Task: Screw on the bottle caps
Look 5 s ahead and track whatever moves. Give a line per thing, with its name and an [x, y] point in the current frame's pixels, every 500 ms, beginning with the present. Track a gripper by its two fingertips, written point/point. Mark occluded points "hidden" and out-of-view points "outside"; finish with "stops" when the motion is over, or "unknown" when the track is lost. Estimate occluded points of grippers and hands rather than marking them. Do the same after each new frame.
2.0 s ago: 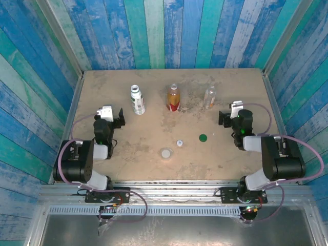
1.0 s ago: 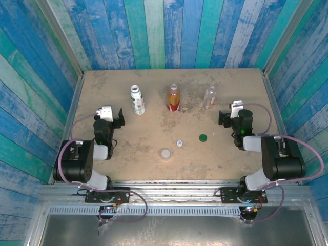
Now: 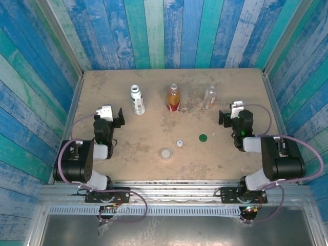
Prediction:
white labelled bottle: [137, 100] [137, 100] [137, 100] [137, 100] [137, 100] [137, 100] [139, 101] [152, 115] [156, 120] [160, 125] [162, 128]
robot's left gripper: [104, 109]/[120, 109] [99, 108]/[117, 106] [110, 96]/[128, 99] [121, 93]/[137, 98] [128, 88]/[143, 93] [134, 88]/[144, 93] [138, 90]/[144, 94] [152, 103]/[157, 108] [164, 116]/[168, 123] [160, 116]/[169, 130] [155, 114]/[167, 128]
robot's right gripper: [220, 111]/[238, 109] [223, 106]/[241, 103] [200, 108]/[217, 98] [176, 120]/[190, 106] [174, 121]/[188, 107] [175, 121]/[189, 107] [175, 120]/[189, 107] [176, 121]/[191, 107] [182, 123]/[197, 111] stops

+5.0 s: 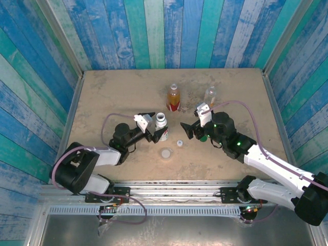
robot's left gripper: [155, 114]/[167, 127] [157, 115]/[168, 127] [158, 118]/[167, 128] [161, 119]/[167, 126] [163, 123]/[168, 131] [163, 125]/[169, 134] stops
robot's right gripper: [182, 123]/[197, 112] [181, 123]/[197, 112] [181, 123]/[197, 112] [182, 123]/[198, 113] [193, 121]/[211, 117] [195, 132]/[209, 130] [199, 136]/[210, 135] [199, 137]/[207, 136] [200, 137]/[206, 136] [195, 135]/[202, 134] [180, 124]/[187, 122]

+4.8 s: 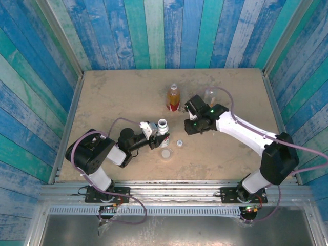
robot's right gripper: [186, 130]/[193, 128] [171, 118]/[178, 116] [160, 124]/[167, 121] [159, 124]/[166, 120] [158, 124]/[165, 120] [158, 125]/[165, 120] [158, 127]/[168, 121] [156, 123]/[167, 116] [163, 122]/[169, 119] [162, 122]/[169, 118] [170, 121]/[181, 111]

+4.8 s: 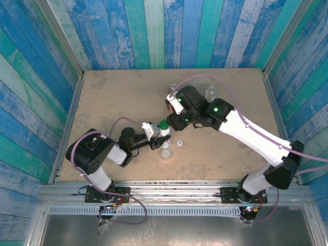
white labelled bottle: [165, 135] [166, 135] [167, 135] [168, 135] [168, 136] [168, 137] [168, 137] [168, 136] [167, 134] [167, 131] [167, 129]
green bottle cap: [164, 125] [166, 124] [168, 124] [169, 124] [169, 125] [169, 126] [169, 125] [168, 124] [168, 121] [168, 119] [168, 116]
robot's left gripper: [166, 128]/[170, 136] [167, 127]/[172, 136] [170, 125]/[173, 135] [170, 127]/[173, 137] [170, 128]/[173, 138] [170, 128]/[173, 138] [170, 128]/[173, 139] [170, 127]/[173, 136] [169, 125]/[173, 135] [168, 122]/[172, 131] [168, 120]/[173, 129]
robot's right gripper: [167, 122]/[177, 113] [174, 128]/[184, 114] [173, 132]/[179, 116] [169, 132]/[171, 118] [166, 132]/[168, 119] [166, 130]/[167, 121] [166, 130]/[167, 122] [166, 128]/[168, 120] [165, 126]/[167, 118] [165, 123]/[168, 116] [165, 118]/[171, 114]

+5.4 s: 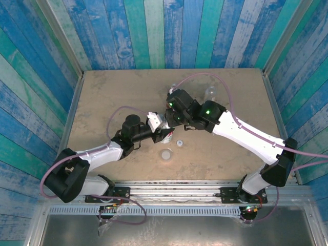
white labelled bottle: [167, 129] [167, 124] [168, 127] [170, 132] [171, 134] [171, 135] [171, 134] [170, 129] [168, 124] [165, 125] [162, 128]
green bottle cap: hidden [168, 111] [170, 114] [172, 121] [173, 123] [173, 123] [173, 122] [173, 117] [172, 112] [172, 114] [172, 122]
robot's left gripper: [169, 120]/[174, 128] [168, 114]/[173, 123] [169, 116]/[174, 125] [174, 124]/[176, 134] [175, 127]/[176, 137] [175, 127]/[176, 138] [175, 127]/[176, 138] [172, 118]/[175, 128] [170, 115]/[175, 124] [169, 116]/[173, 126] [169, 121]/[171, 132]
robot's right gripper: [166, 116]/[173, 114] [165, 121]/[176, 117] [178, 120]/[187, 112] [176, 127]/[178, 113] [174, 130]/[174, 119] [172, 129]/[172, 119] [172, 128]/[173, 119] [171, 118]/[174, 112] [170, 113]/[177, 110] [179, 119]/[187, 107] [179, 132]/[178, 117]

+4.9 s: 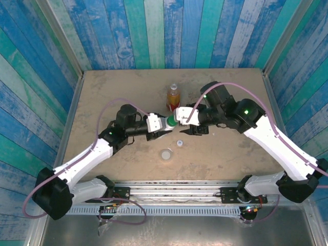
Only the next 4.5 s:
robot's right gripper: [181, 131]/[180, 116] [176, 131]/[174, 119] [173, 131]/[171, 119] [173, 129]/[171, 120] [171, 119]/[177, 114] [178, 123]/[185, 114] [178, 131]/[177, 117] [175, 131]/[173, 119] [174, 130]/[173, 121] [172, 124]/[176, 118]

